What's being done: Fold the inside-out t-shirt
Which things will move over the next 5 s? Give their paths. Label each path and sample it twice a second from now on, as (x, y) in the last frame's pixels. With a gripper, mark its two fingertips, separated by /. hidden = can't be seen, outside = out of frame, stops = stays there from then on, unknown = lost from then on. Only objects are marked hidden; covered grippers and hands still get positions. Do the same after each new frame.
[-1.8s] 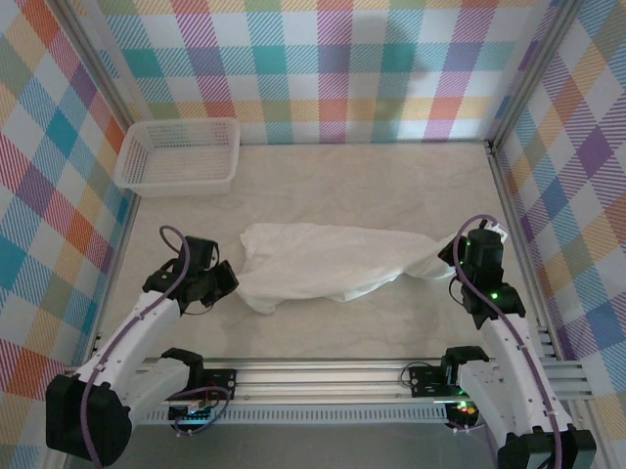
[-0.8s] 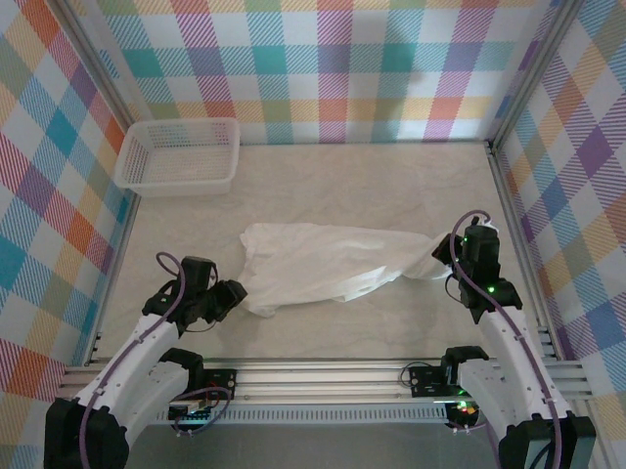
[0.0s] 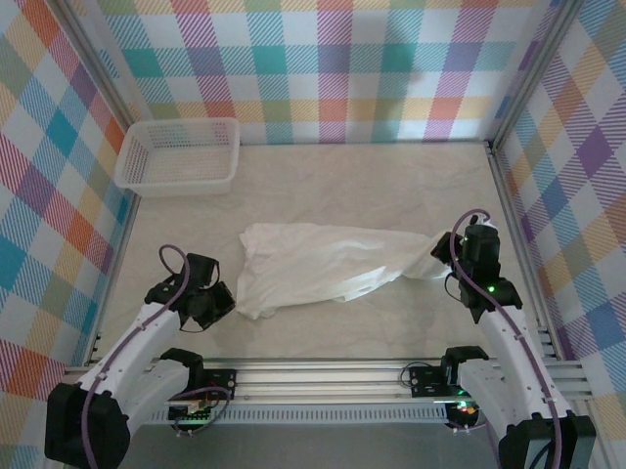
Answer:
white t-shirt: (329, 263) (329, 263) (329, 263) (342, 227) (351, 156) (346, 153) (342, 164) (355, 142) (346, 199) (340, 231) (340, 232)
robot's left gripper: (228, 307)/(229, 306) (233, 308)/(242, 301) (238, 308)/(239, 307) (215, 205)/(216, 205) (151, 100)/(151, 99) (98, 72)/(99, 72) (167, 77)/(167, 77) (198, 138)/(199, 138) (227, 280)/(233, 276) (222, 298)/(231, 292) (228, 315)/(238, 308)
robot's right gripper: (447, 237)/(447, 237) (444, 235)/(444, 236) (443, 235)/(443, 236) (456, 162)/(456, 162) (520, 37)/(520, 37) outside outside (465, 27)/(465, 27) (443, 244)/(443, 244) (458, 257)/(458, 257) (453, 257)/(454, 257)

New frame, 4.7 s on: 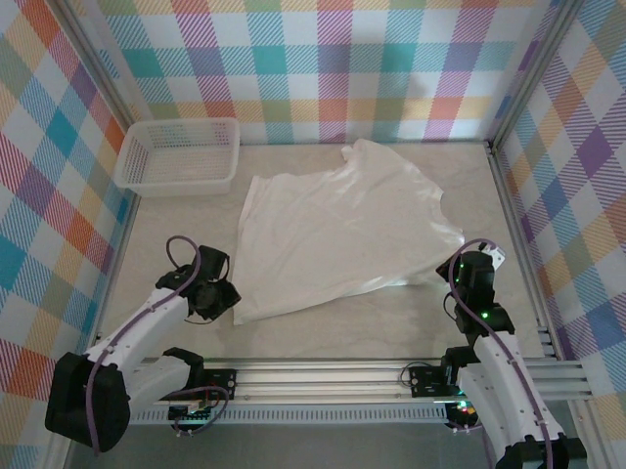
white t-shirt: (340, 232) (340, 232) (340, 232) (340, 230) (340, 222) (353, 191) (351, 173) (350, 155) (342, 165) (333, 184) (335, 206)
robot's left gripper: (225, 306)/(233, 300) (229, 320)/(239, 312) (233, 324)/(237, 319) (232, 315)/(233, 315) (230, 297)/(230, 297) (197, 191)/(197, 191) (140, 92)/(140, 91) (171, 54)/(171, 53) (149, 39)/(149, 39) (238, 232)/(238, 231) (210, 258)/(212, 256)
robot's right gripper: (457, 257)/(457, 257) (453, 255)/(453, 255) (452, 250)/(452, 251) (452, 250)/(452, 250) (458, 238)/(458, 238) (478, 151)/(478, 151) (544, 28)/(544, 28) outside outside (422, 189)/(422, 189) (455, 225)/(458, 229)

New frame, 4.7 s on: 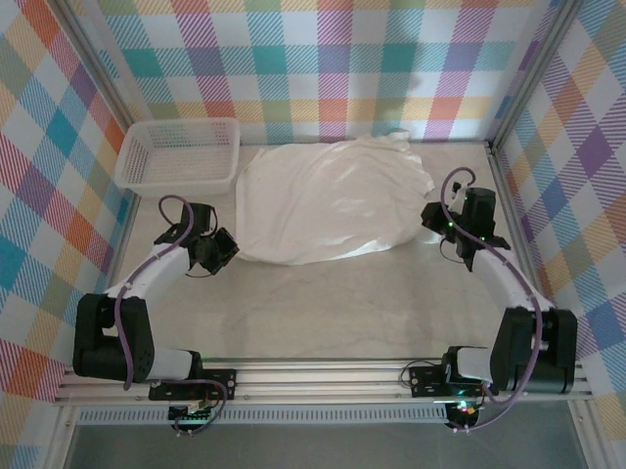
white t-shirt: (332, 199) (338, 210) (341, 217) (341, 217) (336, 238) stops
robot's left gripper: (234, 252)/(234, 252) (198, 273)/(209, 260) (257, 214)/(258, 214) (234, 261)/(234, 261) (218, 276)/(218, 276) (204, 275)/(215, 264) (197, 300)/(211, 287) (210, 319)/(221, 308) (212, 318)/(218, 312) (215, 314)/(222, 306) (216, 314)/(223, 305)
robot's right gripper: (425, 209)/(426, 209) (455, 230)/(469, 244) (433, 179)/(445, 187) (426, 250)/(430, 255) (430, 272)/(436, 279) (444, 290)/(454, 305) (453, 286)/(453, 286) stops

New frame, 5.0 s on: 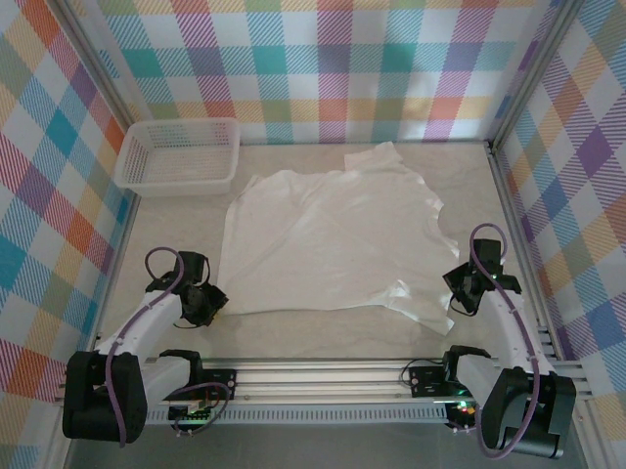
white t-shirt: (338, 240) (339, 242) (340, 245) (339, 226) (338, 221) (338, 221) (339, 220) (339, 220) (338, 227) (335, 243) (332, 260)
robot's left gripper: (216, 314)/(223, 305) (216, 313)/(217, 312) (210, 294)/(210, 294) (212, 258)/(213, 257) (219, 252)/(225, 247) (210, 240)/(222, 230) (215, 256)/(227, 246) (233, 246)/(246, 237) (253, 246)/(253, 246) (236, 292)/(236, 291) (217, 236)/(234, 227)
robot's right gripper: (457, 286)/(457, 287) (459, 288)/(459, 288) (462, 284)/(462, 284) (460, 247)/(460, 248) (448, 234)/(453, 241) (445, 260)/(456, 274) (436, 256)/(436, 256) (428, 189)/(438, 200) (447, 251)/(447, 251) (449, 292)/(449, 293) (412, 203)/(423, 207)

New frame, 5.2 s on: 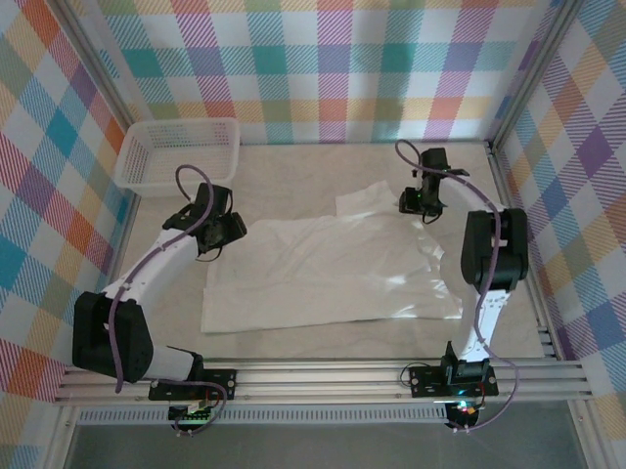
robot's left gripper: (216, 236)/(236, 227) (215, 229)/(236, 220) (216, 227)/(236, 221) (227, 231)/(238, 228) (219, 224)/(219, 224) (221, 225)/(221, 225) (210, 231)/(210, 231) (204, 236)/(205, 236) (204, 264)/(208, 262) (199, 241)/(213, 229) (211, 247)/(227, 234)
robot's right gripper: (404, 208)/(418, 210) (401, 213)/(409, 213) (405, 208)/(405, 208) (405, 206)/(405, 206) (413, 211)/(414, 211) (418, 218)/(418, 218) (423, 215)/(423, 215) (432, 213)/(432, 213) (423, 250)/(429, 254) (404, 202)/(421, 209) (395, 214)/(396, 214)

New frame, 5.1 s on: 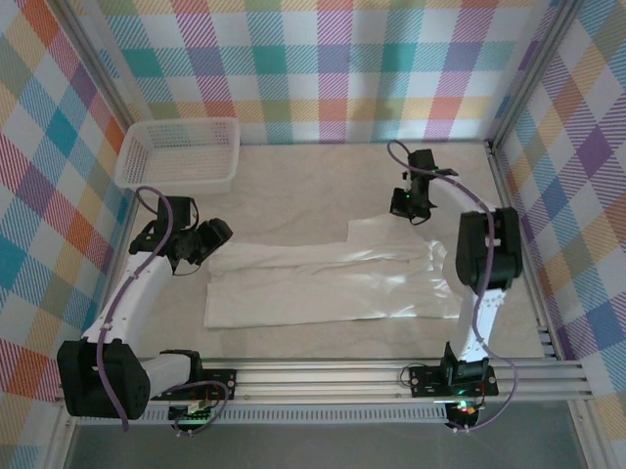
white t-shirt: (333, 278) (330, 283) (330, 283) (330, 277) (329, 268) (324, 265) (315, 254) (306, 244) (299, 238) (295, 238) (292, 239)
robot's left gripper: (211, 247)/(227, 234) (212, 248)/(228, 235) (253, 248)/(253, 248) (262, 262)/(262, 262) (312, 193)/(312, 193) (287, 196)/(287, 196) (281, 214)/(281, 214) (304, 175)/(304, 175) (276, 152)/(276, 152) (266, 194)/(266, 194) (242, 226)/(256, 220)
robot's right gripper: (398, 213)/(398, 213) (422, 282)/(434, 290) (408, 257)/(408, 257) (408, 264)/(408, 264) (361, 298)/(365, 299) (362, 276)/(365, 276) (375, 299)/(375, 299) (342, 272)/(343, 272) (307, 285)/(307, 285) (345, 273)/(345, 273) (318, 309)/(318, 309)

